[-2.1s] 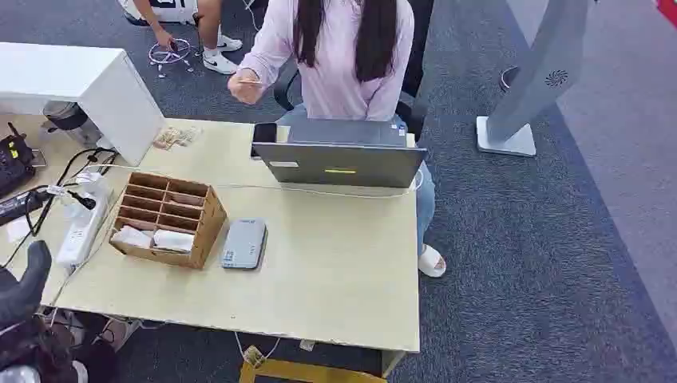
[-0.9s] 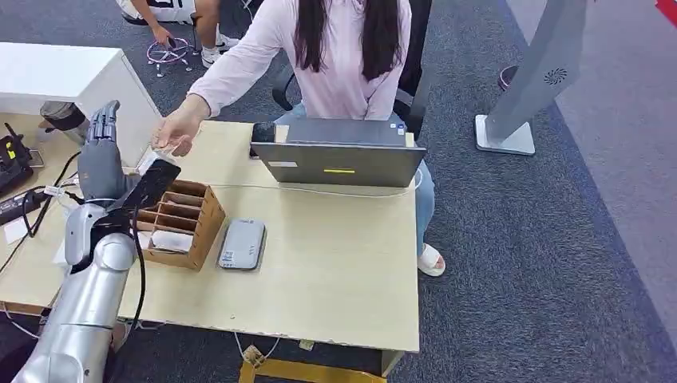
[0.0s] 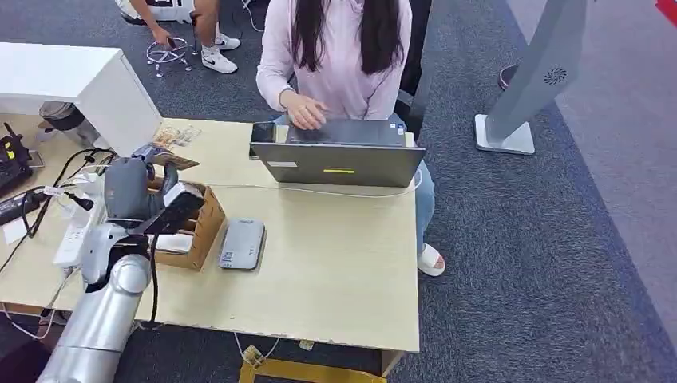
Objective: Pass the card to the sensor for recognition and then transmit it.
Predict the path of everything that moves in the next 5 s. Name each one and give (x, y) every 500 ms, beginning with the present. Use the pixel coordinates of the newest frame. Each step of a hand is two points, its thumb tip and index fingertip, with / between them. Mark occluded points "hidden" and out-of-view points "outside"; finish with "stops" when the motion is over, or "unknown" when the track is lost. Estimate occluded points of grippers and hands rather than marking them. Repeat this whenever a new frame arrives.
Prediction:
printed card: (176, 161) (217, 204) (232, 230) (228, 236) (227, 238) (226, 236) (224, 233) (223, 216) (212, 157) (210, 116) (218, 133)
grey robot hand: (170, 164)/(164, 151) (214, 208)/(206, 193) (228, 233)/(224, 217) (226, 241)/(223, 224) (225, 243)/(223, 224) (225, 241)/(223, 224) (222, 237)/(221, 220) (220, 222)/(218, 204) (208, 161)/(204, 144) (209, 123)/(203, 103) (233, 149)/(216, 92)
woman's hand: (326, 108)/(324, 122) (354, 116)/(355, 132) (351, 116)/(353, 131) (350, 117)/(349, 132) (353, 117)/(354, 132) (353, 117)/(353, 131) (354, 117)/(353, 131) (347, 115)/(346, 130) (310, 106)/(312, 127) (228, 102)/(231, 117) (220, 126)/(215, 135)

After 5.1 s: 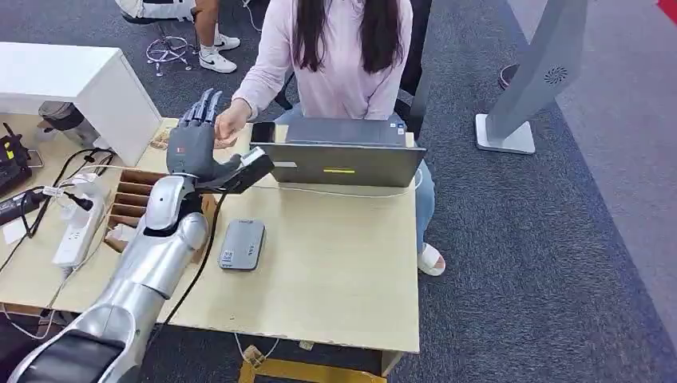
printed card: (220, 139) (210, 145) (223, 155) (233, 163) stops
grey robot hand: (238, 158)/(219, 91) (241, 235)/(220, 172) (207, 251)/(188, 188) (177, 263)/(161, 201) (172, 259)/(156, 198) (171, 257)/(158, 197) (167, 254)/(152, 203) (162, 251)/(146, 209) (157, 247)/(145, 217) (153, 240)/(149, 226) (156, 236)/(151, 223)
woman's hand: (222, 132)/(216, 140) (215, 134)/(197, 138) (292, 122)/(284, 133) (355, 113)/(354, 131) (358, 117)/(357, 135) (359, 117)/(355, 137) (358, 117)/(354, 137) (358, 117)/(353, 136) (357, 117)/(352, 133) (354, 115)/(351, 128) (267, 118)/(256, 129)

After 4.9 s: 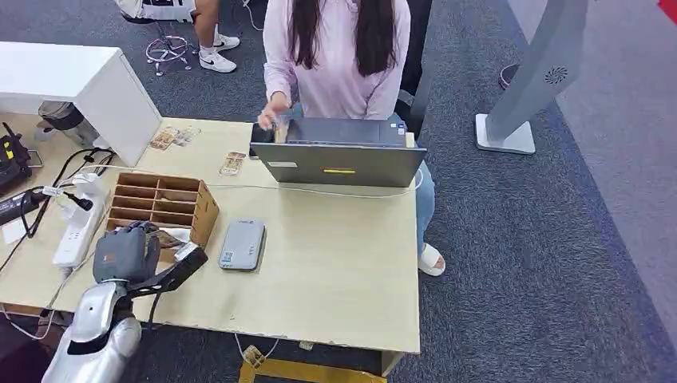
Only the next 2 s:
printed card: (164, 237) (160, 222) (158, 182) (169, 161) (179, 144)
grey robot hand: (156, 238)/(151, 225) (160, 226)/(150, 213) (162, 187)/(154, 173) (167, 174)/(160, 152) (171, 163)/(164, 135)
woman's hand: (277, 117)/(267, 127) (225, 121)/(212, 137) (179, 147)/(165, 171) (179, 142)/(171, 160) (179, 139)/(176, 151)

